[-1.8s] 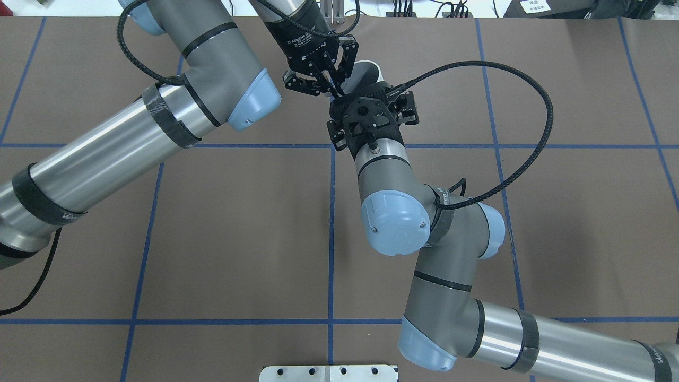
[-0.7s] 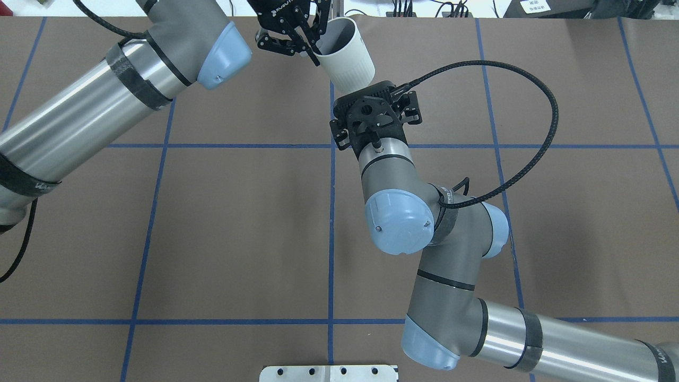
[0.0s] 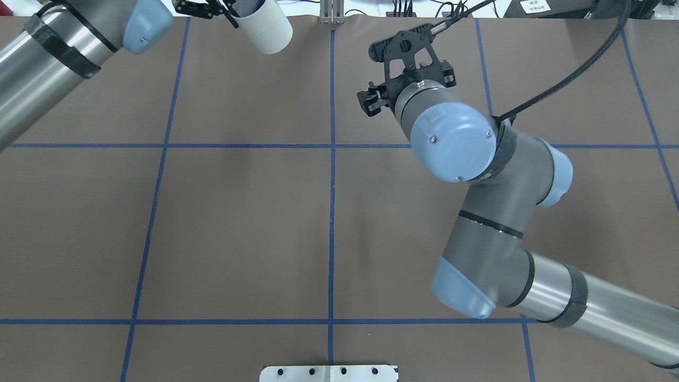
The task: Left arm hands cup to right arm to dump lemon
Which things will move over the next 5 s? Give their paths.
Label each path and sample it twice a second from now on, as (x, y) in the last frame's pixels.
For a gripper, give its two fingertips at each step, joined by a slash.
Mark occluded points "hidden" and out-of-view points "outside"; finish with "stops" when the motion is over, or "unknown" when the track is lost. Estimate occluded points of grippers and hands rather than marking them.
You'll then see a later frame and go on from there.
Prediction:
white mug: (262, 21) (195, 48) (130, 77) (87, 123) (50, 163) (48, 175) (45, 184) stops
robot's left gripper: (238, 27)/(240, 25) (172, 34)/(174, 33) (106, 86)/(107, 85) (50, 135)/(52, 135) (22, 169)/(24, 168) (17, 178)/(19, 178) (10, 185)/(30, 181) outside/(37, 167) outside/(2, 125) outside outside
robot's right gripper: (375, 86)/(421, 69) (456, 91)/(501, 78) (525, 103)/(568, 89) (580, 121)/(620, 107) (611, 134)/(653, 121) (626, 136)/(669, 124) (630, 139)/(674, 127) (634, 141)/(677, 131) (662, 140)/outside outside outside

